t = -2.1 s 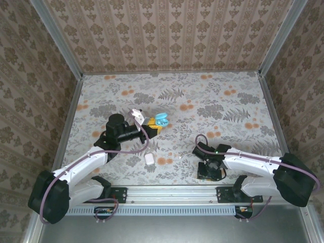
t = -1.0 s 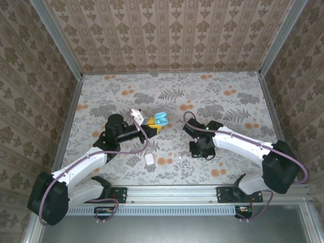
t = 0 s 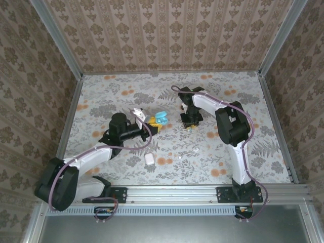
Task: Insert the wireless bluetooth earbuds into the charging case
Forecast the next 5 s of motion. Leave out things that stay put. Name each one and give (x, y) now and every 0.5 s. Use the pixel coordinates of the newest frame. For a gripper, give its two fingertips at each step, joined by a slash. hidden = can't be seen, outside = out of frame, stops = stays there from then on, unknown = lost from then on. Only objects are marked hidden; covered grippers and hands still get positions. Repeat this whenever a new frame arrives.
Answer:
robot's right gripper: (188, 128)/(191, 128) (186, 128)/(192, 128) (186, 129)/(192, 130) (186, 127)/(191, 128) (188, 128)/(194, 129) (187, 127)/(193, 127) (188, 130)/(191, 130) (190, 128)/(191, 128) (187, 119)/(189, 119) (179, 118)/(182, 118) (175, 116)/(178, 115)

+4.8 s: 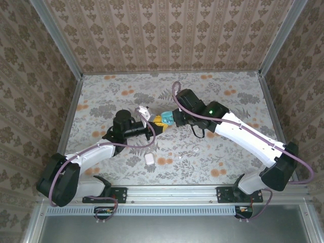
robot's left gripper: (165, 121)/(167, 125) (165, 121)/(167, 125) (165, 121)/(167, 125) (165, 121)/(167, 125) (165, 121)/(167, 125) (165, 121)/(167, 125) (165, 121)/(167, 125) (166, 121)/(168, 125) (166, 121)/(167, 125) (165, 117)/(166, 122) (165, 113)/(167, 117)
robot's right gripper: (177, 115)/(179, 115) (174, 117)/(177, 116) (173, 118)/(175, 117) (171, 119)/(174, 118) (169, 119)/(174, 117) (169, 119)/(174, 117) (174, 111)/(181, 110) (168, 106)/(174, 106) (165, 113)/(171, 113) (172, 111)/(179, 113) (165, 110)/(169, 114)

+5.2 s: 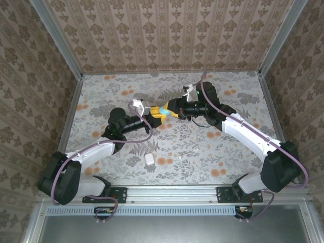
light blue charging case: (165, 111) (163, 109) (163, 114) (166, 117) (171, 117) (172, 117) (172, 117) (172, 117) (172, 117) (172, 117) hidden
robot's left gripper: (164, 112)/(165, 115) (158, 110)/(164, 121) (140, 113)/(150, 123) (130, 118)/(141, 124) (129, 118)/(140, 123) (123, 118)/(134, 121) (113, 123)/(123, 120) (113, 124)/(123, 121) (115, 126)/(125, 123) (118, 127)/(127, 124) (139, 117)/(144, 118)
robot's right gripper: (164, 109)/(167, 111) (162, 108)/(164, 111) (162, 113)/(165, 115) (165, 114)/(168, 116) (170, 115)/(176, 118) (166, 126)/(174, 127) (151, 158)/(160, 154) (146, 161)/(156, 157) (147, 162)/(155, 158) (154, 156)/(160, 153) (164, 135)/(168, 130)

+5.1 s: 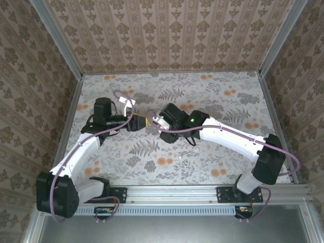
white charging case: hidden (158, 127) (159, 127) (159, 127) (163, 124) (161, 124) (161, 122) (160, 121) (158, 121) (155, 119) (152, 119)
robot's left gripper: (145, 118)/(150, 120) (157, 123)/(159, 126) (161, 124)/(163, 128) (163, 124)/(164, 127) (162, 124)/(162, 124) (159, 123)/(159, 124) (160, 121)/(160, 123) (159, 122)/(160, 124) (158, 123)/(158, 124) (151, 120)/(152, 121) (150, 121)/(151, 122)
robot's right gripper: (165, 135)/(169, 129) (165, 132)/(169, 125) (165, 131)/(168, 124) (164, 131)/(168, 124) (167, 125)/(175, 114) (164, 122)/(170, 116) (162, 124)/(167, 119) (168, 116)/(174, 112) (174, 110)/(181, 108) (180, 130)/(188, 127) (179, 147)/(185, 145)

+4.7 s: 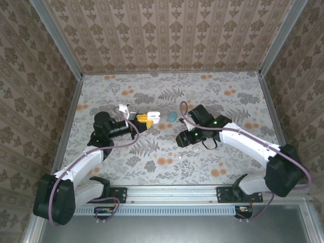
white charging case: (153, 117) (151, 119) (149, 121) stops
white earbud: (180, 157) (180, 157) (180, 157) (180, 157) hidden hidden hidden hidden (189, 154) (190, 154) hidden
robot's left gripper: (151, 119)/(151, 120) (148, 121)/(149, 123) (147, 122)/(148, 124) stops
robot's right gripper: (178, 142)/(187, 139) (178, 148)/(183, 146) (179, 151)/(184, 150) (180, 155)/(184, 154) (185, 161)/(189, 161) (187, 162)/(194, 161) (181, 168)/(188, 164) (183, 161)/(189, 158) (193, 147)/(199, 145) (193, 149)/(199, 148) (188, 152)/(194, 150)

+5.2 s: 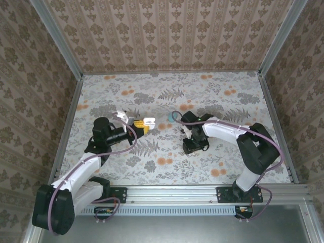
white earbud: hidden hidden hidden hidden (196, 149) (195, 148) (193, 142) (192, 143) (192, 145) (192, 144) hidden
robot's right gripper: (188, 152)/(193, 151) (188, 153)/(192, 152) (185, 152)/(190, 152) (179, 151)/(185, 151) (194, 147)/(199, 148) (195, 147)/(200, 149) (190, 136)/(193, 137) (189, 139)/(192, 139) (192, 141)/(193, 142) (187, 131)/(188, 132) (185, 133)/(189, 136)

